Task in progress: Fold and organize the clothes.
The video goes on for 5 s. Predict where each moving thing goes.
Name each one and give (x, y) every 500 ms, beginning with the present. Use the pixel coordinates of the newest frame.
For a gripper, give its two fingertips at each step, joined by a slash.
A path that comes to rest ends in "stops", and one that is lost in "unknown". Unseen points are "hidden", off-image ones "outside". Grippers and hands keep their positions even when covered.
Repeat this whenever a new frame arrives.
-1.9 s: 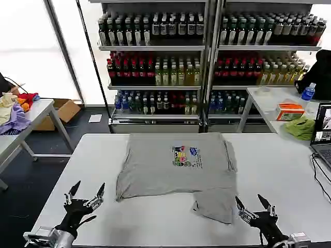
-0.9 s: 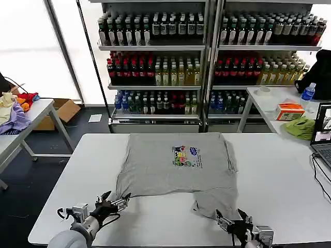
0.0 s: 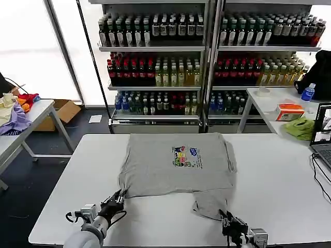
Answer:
gray printed polo shirt: (180, 169) (177, 170) (175, 174) (173, 181) (172, 178) (172, 169) stops
robot's left gripper: (125, 195)/(125, 195) (121, 192)/(121, 192) (114, 195)/(114, 195) (109, 216)/(109, 216) (109, 202)/(110, 202) (117, 179)/(117, 179) (109, 172)/(124, 171) (101, 171)/(117, 170) (107, 184)/(123, 184) (117, 189)/(117, 189) (117, 189)/(117, 189)
robot's right gripper: (220, 213)/(220, 213) (218, 209)/(218, 209) (221, 224)/(221, 224) (219, 230)/(219, 230) (225, 194)/(225, 194) (220, 170)/(220, 170) (207, 168)/(223, 167) (217, 167)/(234, 167) (226, 183)/(229, 183) (226, 189)/(226, 189) (226, 192)/(226, 192)

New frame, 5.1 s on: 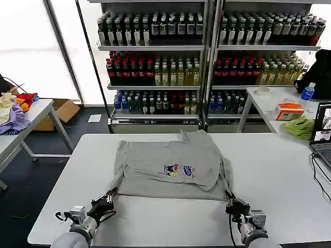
gray printed polo shirt: (173, 168) (171, 178) (167, 194) stops
robot's left gripper: (116, 189)/(116, 189) (109, 197)/(109, 197) (90, 218)/(109, 221) (70, 210)/(90, 211) (90, 178)/(106, 181) (100, 162)/(114, 165) (104, 161)/(118, 163) (116, 167)/(116, 167) (117, 167)/(117, 167) (116, 163)/(116, 163) (112, 158)/(112, 158)
robot's right gripper: (226, 192)/(226, 192) (228, 208)/(228, 208) (221, 223)/(241, 221) (228, 189)/(247, 187) (210, 150)/(225, 146) (198, 146)/(211, 143) (193, 146)/(193, 146) (192, 148)/(192, 148) (191, 149)/(191, 149) (194, 143)/(194, 143) (207, 143)/(207, 143)

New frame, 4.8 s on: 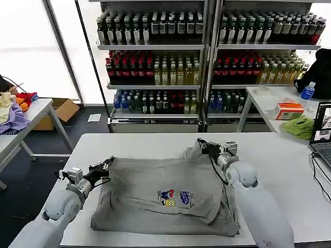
gray printed polo shirt: (167, 195) (167, 196) (167, 204) (167, 209) (168, 209) (168, 209) (168, 209) (169, 209) (135, 204) (116, 202) (124, 202)
robot's left gripper: (114, 159)/(114, 159) (110, 162)/(111, 162) (108, 183)/(108, 183) (94, 196)/(112, 201) (85, 194)/(104, 196) (92, 201)/(111, 201) (105, 210)/(105, 210) (109, 208)/(109, 208) (84, 193)/(84, 193) (47, 178)/(47, 178) (109, 175)/(109, 175)
robot's right gripper: (200, 139)/(200, 139) (219, 153)/(219, 153) (222, 184)/(222, 184) (218, 195)/(235, 193) (242, 179)/(261, 177) (259, 177)/(279, 176) (262, 175)/(283, 174) (265, 171)/(286, 171) (265, 170)/(286, 169) (263, 171)/(283, 171) (260, 177)/(281, 176)

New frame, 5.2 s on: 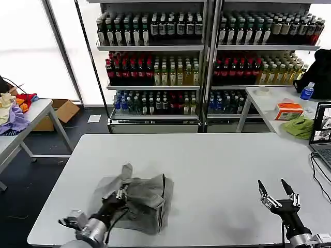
gray printed polo shirt: (131, 203) (137, 205) (137, 205) (137, 205) (134, 205) (131, 205) (116, 203) (70, 195) (91, 192) (118, 193) (146, 198)
robot's left gripper: (129, 180)/(129, 180) (153, 198)/(168, 198) (145, 188)/(161, 188) (109, 187)/(126, 185) (113, 196)/(116, 195) (121, 200)/(121, 200) (98, 197)/(98, 197) (35, 176)/(35, 176) (79, 172)/(80, 172) (141, 180)/(159, 179) (167, 176)/(184, 176)
robot's right gripper: (258, 179)/(278, 179) (251, 182)/(271, 180) (248, 181)/(267, 180) (244, 182)/(263, 180) (246, 184)/(265, 182) (248, 183)/(267, 182) (248, 180)/(268, 179) (245, 180)/(264, 179) (253, 179)/(273, 179) (248, 184)/(268, 185) (220, 185)/(238, 185)

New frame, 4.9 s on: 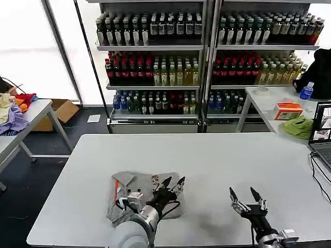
gray printed polo shirt: (146, 198) (146, 198) (146, 198) (146, 198) (146, 198) (147, 198) (152, 198) (171, 197) (195, 194) stops
robot's left gripper: (170, 179)/(188, 180) (125, 161)/(143, 161) (92, 161)/(112, 161) (78, 161)/(98, 160) (71, 163)/(90, 160) (72, 164)/(91, 161) (71, 167)/(90, 163) (77, 168)/(95, 165) (81, 169)/(100, 166) (83, 169)/(102, 165) (86, 174)/(104, 171)
robot's right gripper: (229, 186)/(247, 186) (179, 185)/(194, 183) (169, 195)/(169, 195) (183, 191)/(183, 191) (179, 187)/(194, 186) (175, 191)/(175, 191) (169, 194)/(169, 194) (196, 194)/(196, 194) (219, 189)/(235, 189) (214, 169)/(232, 167) (183, 184)/(199, 179)

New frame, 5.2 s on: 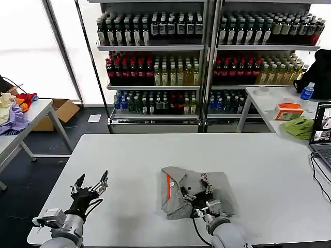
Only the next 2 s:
robot's right gripper: (183, 188)/(199, 181) (201, 170)/(219, 165) (258, 166)/(279, 166) (274, 169)/(296, 170) (282, 173)/(304, 174)

